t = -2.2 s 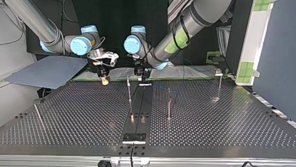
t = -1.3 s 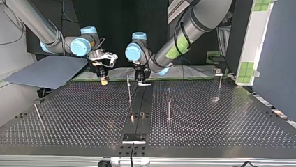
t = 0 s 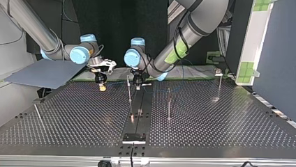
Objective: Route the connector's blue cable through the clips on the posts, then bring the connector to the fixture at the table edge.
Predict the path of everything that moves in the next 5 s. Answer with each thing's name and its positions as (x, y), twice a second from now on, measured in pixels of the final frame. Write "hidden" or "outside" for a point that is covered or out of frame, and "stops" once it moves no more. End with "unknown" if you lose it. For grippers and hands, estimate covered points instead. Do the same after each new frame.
robot's left gripper: (138, 89) (140, 90) (141, 92) (142, 94) (142, 95) (143, 93) (143, 92) (142, 79) (144, 73) (143, 76) (131, 65)
robot's right gripper: (104, 87) (106, 89) (105, 91) (104, 94) (103, 95) (104, 93) stops

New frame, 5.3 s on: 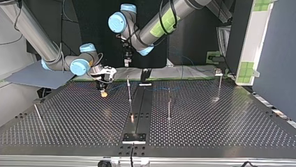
robot's left gripper: (128, 64) (131, 67) (131, 68) (134, 64) (134, 64) (131, 61) (130, 56) (140, 49) (147, 41) (155, 34) (158, 27)
robot's right gripper: (105, 92) (105, 92) (106, 92) (105, 92) (105, 92) (105, 92) (106, 92) (106, 92) (105, 92) (105, 92) (96, 93)

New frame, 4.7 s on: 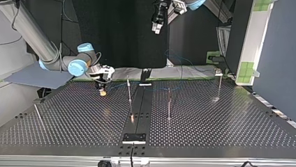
thin blue cable with connector: (169, 89) (165, 90) (162, 91) (153, 91) (140, 85) (135, 82) (134, 80) (144, 87) (148, 91) stops
robot's left gripper: (156, 31) (162, 24) (166, 21) (166, 22) stops
robot's right gripper: (104, 91) (92, 94) (77, 97) (57, 98) (38, 97) (23, 96) (15, 91) (32, 92) (38, 94) (38, 95) (40, 96)

